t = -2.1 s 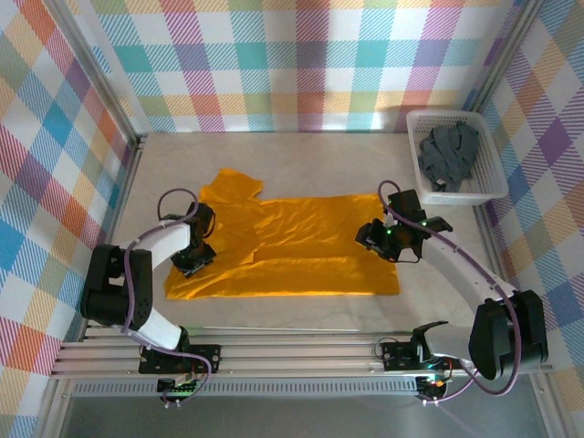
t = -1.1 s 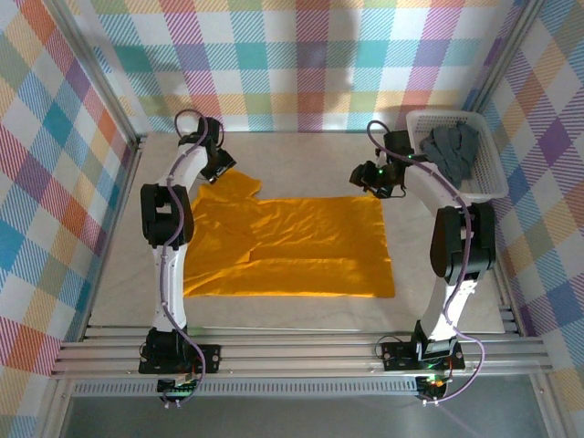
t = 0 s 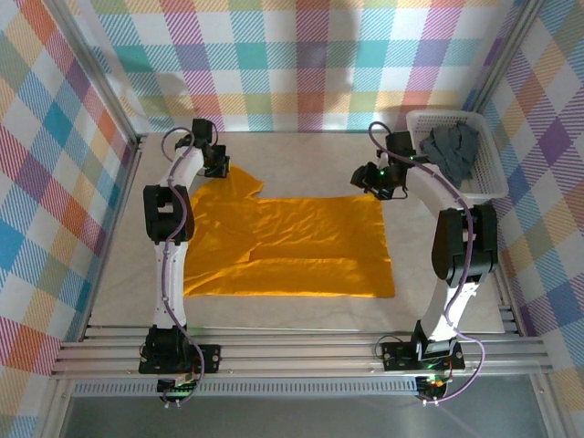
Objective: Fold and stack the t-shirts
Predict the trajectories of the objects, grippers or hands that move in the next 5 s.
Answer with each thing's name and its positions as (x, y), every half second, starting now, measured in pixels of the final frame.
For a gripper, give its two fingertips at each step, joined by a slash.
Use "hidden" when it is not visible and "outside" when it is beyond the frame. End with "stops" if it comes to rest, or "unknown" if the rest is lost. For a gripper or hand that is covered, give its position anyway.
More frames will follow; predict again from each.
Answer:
orange t-shirt: (277, 244) (277, 244) (277, 244) (277, 244) (277, 243) (277, 243) (278, 246) (279, 259) stops
robot's left gripper: (227, 167)/(227, 167) (225, 171)/(225, 171) (224, 169)/(224, 169) (224, 170)/(224, 170) (223, 167)/(223, 167) (223, 171)/(223, 171) (205, 195)/(205, 195) (185, 253)/(185, 253) (184, 276)/(184, 275) (190, 283)/(190, 283) (195, 290)/(195, 290)
robot's right gripper: (355, 183)/(366, 190) (373, 185)/(382, 192) (377, 196)/(385, 202) (371, 187)/(378, 195) (374, 194)/(382, 202) (377, 199)/(377, 199) (378, 194)/(378, 194) (384, 237)/(384, 237) (387, 244)/(387, 244) (387, 251)/(387, 251) (382, 242)/(394, 249)

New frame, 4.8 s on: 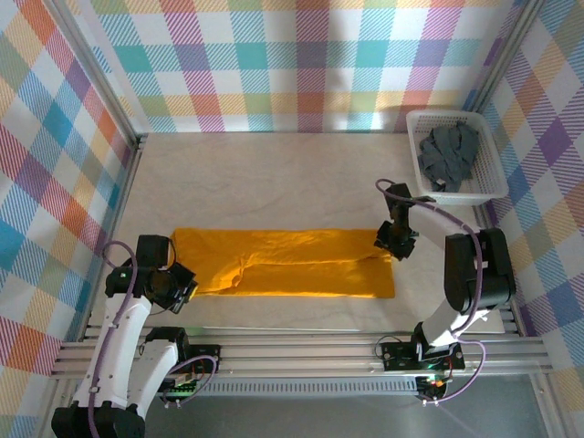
orange t-shirt: (279, 263) (279, 263) (278, 264) (278, 264) (280, 253) (280, 241) stops
robot's left gripper: (193, 290)/(193, 289) (196, 290)/(196, 290) (191, 296)/(201, 278) (194, 253)/(200, 245) (195, 239)/(202, 231) (234, 221)/(238, 220) (244, 255)/(251, 256) (249, 259)/(256, 260) (241, 258)/(248, 259) (237, 257)/(247, 259) (241, 260)/(247, 261)
robot's right gripper: (382, 249)/(392, 255) (377, 239)/(389, 246) (369, 242)/(381, 248) (370, 248)/(380, 254) (374, 229)/(383, 234) (358, 216)/(370, 220) (351, 239)/(363, 244) (350, 241)/(361, 246) stops

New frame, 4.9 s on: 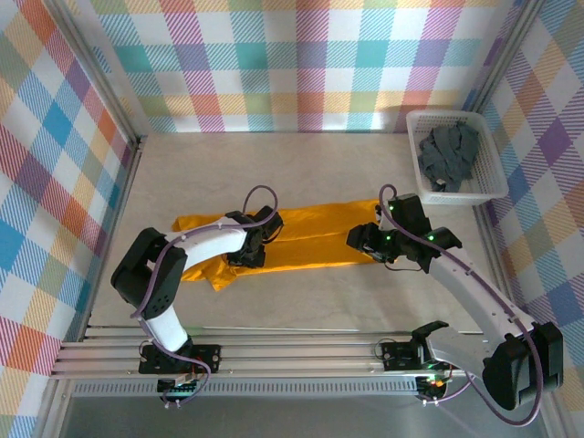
robot's left gripper: (240, 260)/(246, 261) (241, 263)/(244, 263) (252, 263)/(253, 263) (260, 262)/(261, 262) (192, 258)/(204, 250) (187, 260)/(195, 252) (194, 261)/(201, 254) (199, 256)/(199, 256) (192, 243)/(192, 243) (189, 233)/(189, 233) (187, 232)/(188, 232)

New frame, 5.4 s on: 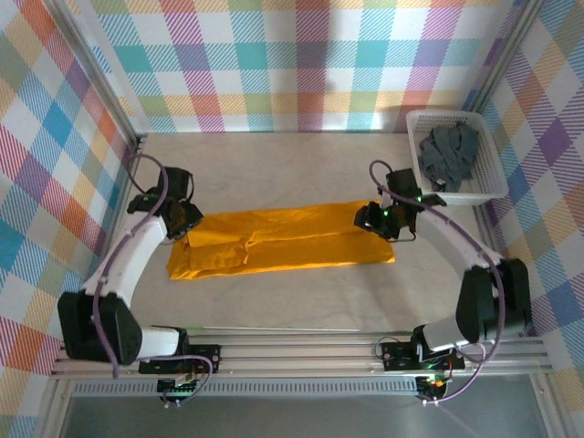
orange t-shirt: (280, 240) (280, 240) (300, 230) (311, 223) (311, 222) (311, 224) (311, 224) (311, 224) (311, 225) (311, 220) (311, 209)
robot's left gripper: (182, 228)/(190, 222) (210, 251)/(213, 249) (243, 187)/(245, 186) (305, 162)/(307, 158) (266, 165)/(276, 158) (261, 308)/(275, 304) (277, 304)/(282, 302) (284, 301)/(284, 301) (286, 304)/(286, 304) (289, 309)/(289, 309) (281, 256)/(281, 256)
robot's right gripper: (357, 224)/(368, 229) (363, 222)/(371, 224) (361, 262)/(370, 266) (313, 281)/(321, 287) (323, 254)/(335, 263) (353, 290)/(366, 297) (349, 294)/(361, 300) (341, 302)/(352, 307) (342, 296)/(342, 296) (346, 303)/(346, 303) (348, 251)/(348, 251)

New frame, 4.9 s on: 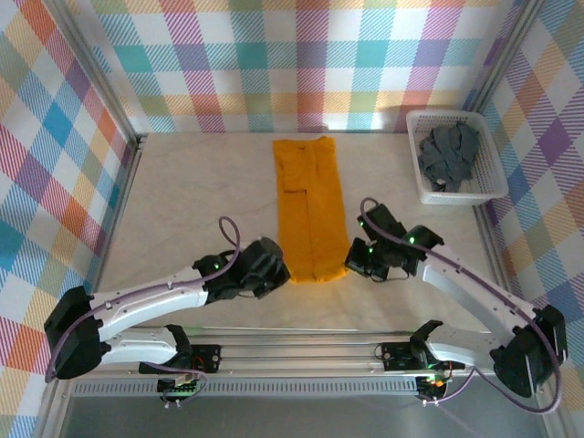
orange t-shirt: (311, 213) (310, 198) (310, 195) (310, 194) (310, 194) (310, 187) (309, 177) (308, 186) (308, 218) (308, 251) (308, 251)
robot's left gripper: (286, 275)/(286, 275) (283, 209)/(283, 209) (285, 196)/(286, 195) (263, 235)/(276, 223) (276, 256)/(284, 246) (288, 244)/(288, 244) (284, 202)/(284, 201) (280, 246)/(280, 246) (271, 305)/(271, 305) stops
robot's right gripper: (349, 267)/(349, 267) (341, 205)/(341, 205) (337, 191)/(338, 191) (344, 212)/(357, 220) (344, 240)/(354, 248) (340, 236)/(342, 237) (340, 197)/(340, 197) (337, 238)/(337, 238) (342, 295)/(342, 295) (344, 305)/(356, 314) (334, 307)/(345, 317)

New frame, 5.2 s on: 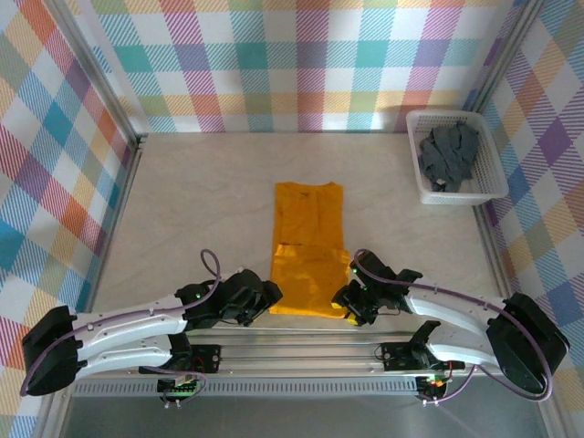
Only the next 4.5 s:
orange t-shirt: (308, 251) (308, 252) (308, 252) (308, 252) (308, 252) (308, 251) (306, 229) (304, 215) (303, 203) (303, 203)
robot's left gripper: (262, 308)/(278, 295) (262, 311)/(270, 307) (270, 303)/(281, 296) (265, 309)/(276, 304) (272, 306)/(272, 306) (277, 304)/(277, 304) (282, 258)/(282, 257) (277, 199)/(277, 199) (273, 176)/(281, 164) (302, 240)/(311, 224)
robot's right gripper: (334, 306)/(345, 316) (335, 307)/(344, 317) (335, 307)/(344, 316) (333, 305)/(345, 316) (330, 311)/(343, 322) (335, 310)/(336, 311) (334, 250)/(334, 250) (329, 203)/(329, 203) (330, 161)/(339, 176) (346, 204)/(357, 217)

